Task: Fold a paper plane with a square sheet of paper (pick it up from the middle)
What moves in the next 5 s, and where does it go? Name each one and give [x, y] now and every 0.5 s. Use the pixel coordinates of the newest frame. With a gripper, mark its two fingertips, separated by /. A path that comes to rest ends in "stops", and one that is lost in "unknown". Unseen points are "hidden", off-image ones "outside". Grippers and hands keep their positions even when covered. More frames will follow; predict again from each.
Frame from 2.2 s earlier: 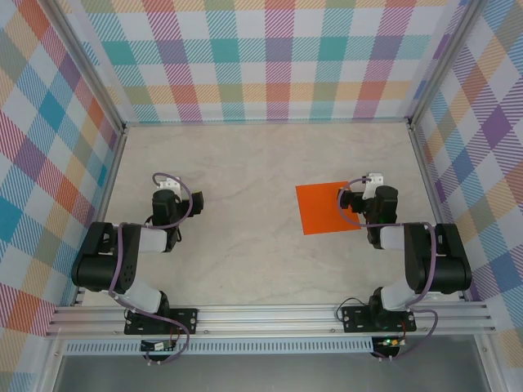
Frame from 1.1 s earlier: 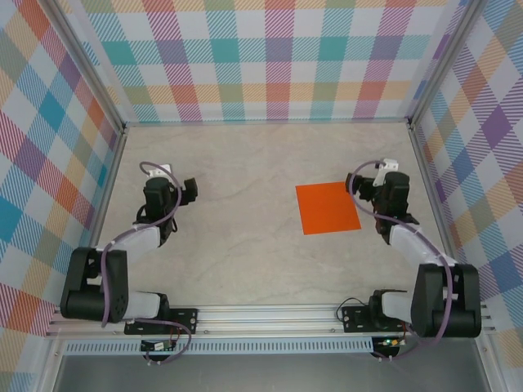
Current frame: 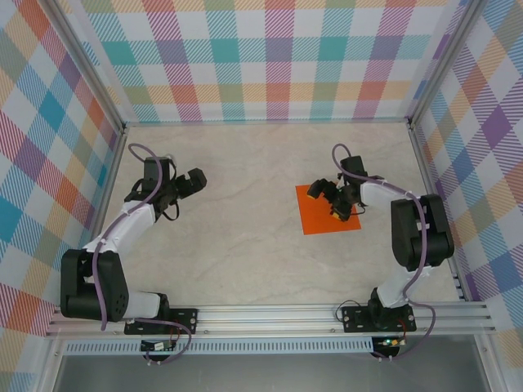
orange square paper sheet: [328, 207] [323, 217] [318, 227] [313, 237] [313, 236] [309, 237] [278, 216] [275, 217] [284, 222] stops
robot's left gripper: [176, 189]/[200, 178] [179, 192]/[203, 181] [186, 196]/[209, 184] [194, 199]/[216, 188] [195, 200]/[217, 188] [195, 200]/[217, 189] [208, 208]/[227, 194] [219, 212]/[237, 198] [240, 219]/[253, 209] [259, 222]/[268, 215] [270, 222]/[277, 217]
robot's right gripper: [310, 196]/[330, 212] [288, 224]/[312, 237] [302, 224]/[329, 235] [299, 228]/[325, 239] [300, 230]/[323, 241] [305, 232]/[320, 238] [274, 212]/[278, 214] [271, 218]/[281, 222] [282, 222]/[296, 225] stops

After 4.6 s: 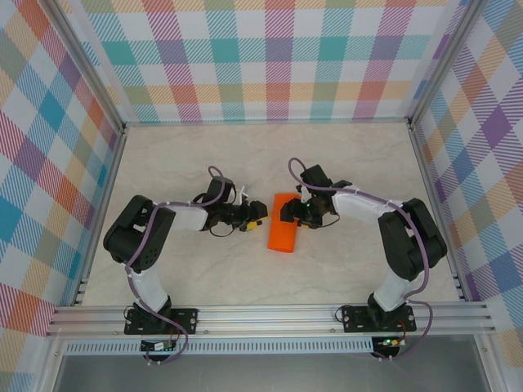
robot's left gripper: [262, 223]/[270, 216] [270, 224]/[277, 218] [275, 223]/[278, 219] [275, 223]/[275, 223] [272, 226]/[272, 226] [273, 225]/[273, 225] [271, 223]/[275, 220] [266, 213]/[271, 211] [268, 216]/[272, 215] [279, 220]/[281, 219] [279, 221]/[281, 221]
robot's right gripper: [283, 220]/[298, 224] [285, 219]/[299, 224] [285, 218]/[299, 224] [288, 219]/[302, 225] [288, 221]/[301, 229] [288, 224]/[300, 232] [292, 226]/[301, 230] stops

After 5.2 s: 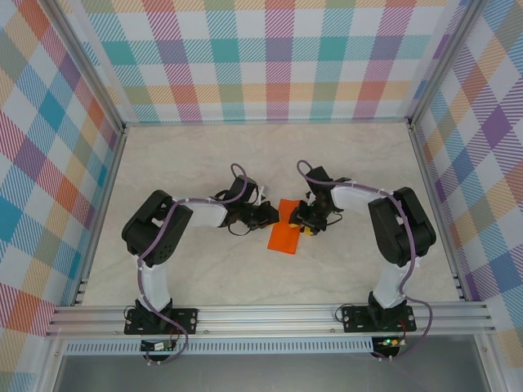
robot's right gripper: [292, 227]/[302, 232] [292, 229]/[302, 234] [292, 229]/[302, 234] [292, 229]/[302, 234] [292, 229]/[302, 234] [296, 215]/[307, 220] [293, 212]/[296, 213] [291, 221]/[292, 221] [292, 226]/[293, 226] [307, 229]/[308, 229] [295, 218]/[295, 218]

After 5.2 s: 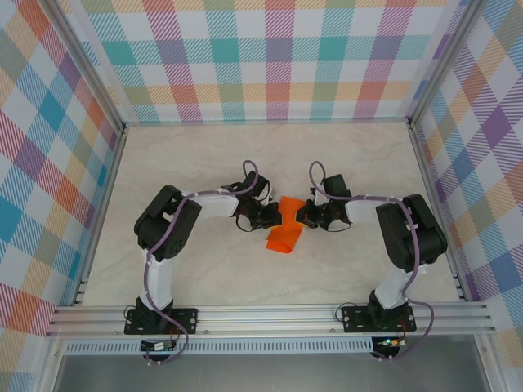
robot's right gripper: [295, 220]/[295, 220] [309, 213]/[309, 213] [294, 215]/[294, 215] [311, 205]/[311, 205] [298, 205]/[298, 205] [301, 210]/[301, 210] [304, 199]/[305, 199] [291, 228]/[291, 228] [290, 242]/[290, 242] [293, 250]/[293, 250] [293, 243]/[293, 243]

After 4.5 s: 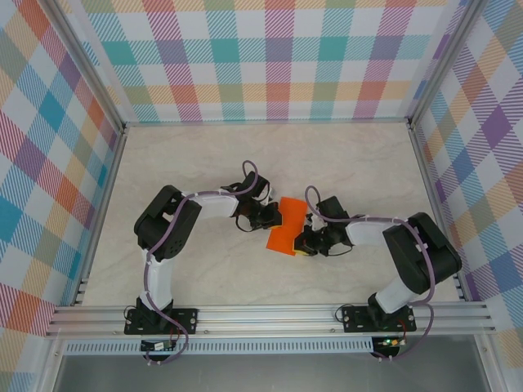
orange square paper sheet: [288, 226] [288, 226] [288, 226] [288, 226] [288, 226] [288, 226] [286, 225] [284, 224] [276, 220] stops
robot's left gripper: [279, 229]/[279, 229] [279, 229]/[279, 229] [279, 229]/[279, 229] [280, 229]/[280, 229] [280, 230]/[280, 230] [280, 229]/[280, 229] [280, 219]/[282, 219] [254, 211]/[259, 210] [243, 222]/[245, 220] [259, 224]/[259, 224] [273, 233]/[273, 233]
robot's right gripper: [293, 250]/[293, 250] [293, 243]/[293, 243] [289, 250]/[289, 250] [300, 260]/[300, 260] [290, 238]/[290, 238] [302, 250]/[302, 250] [297, 238]/[297, 238] [287, 243]/[287, 243] [266, 233]/[266, 233] [277, 229]/[277, 229] [280, 227]/[280, 227]

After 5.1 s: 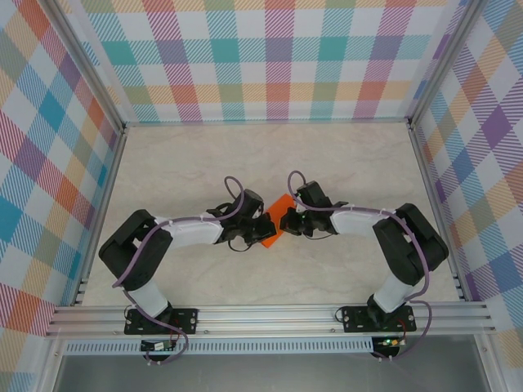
robot's right gripper: [280, 227]/[280, 227] [281, 229]/[281, 229] [281, 229]/[281, 229] [280, 228]/[280, 228] [281, 229]/[281, 229] [281, 228]/[281, 228] [291, 221]/[291, 221] [307, 206]/[307, 206] [311, 196]/[311, 196] [290, 217]/[290, 217] [291, 221]/[291, 221]

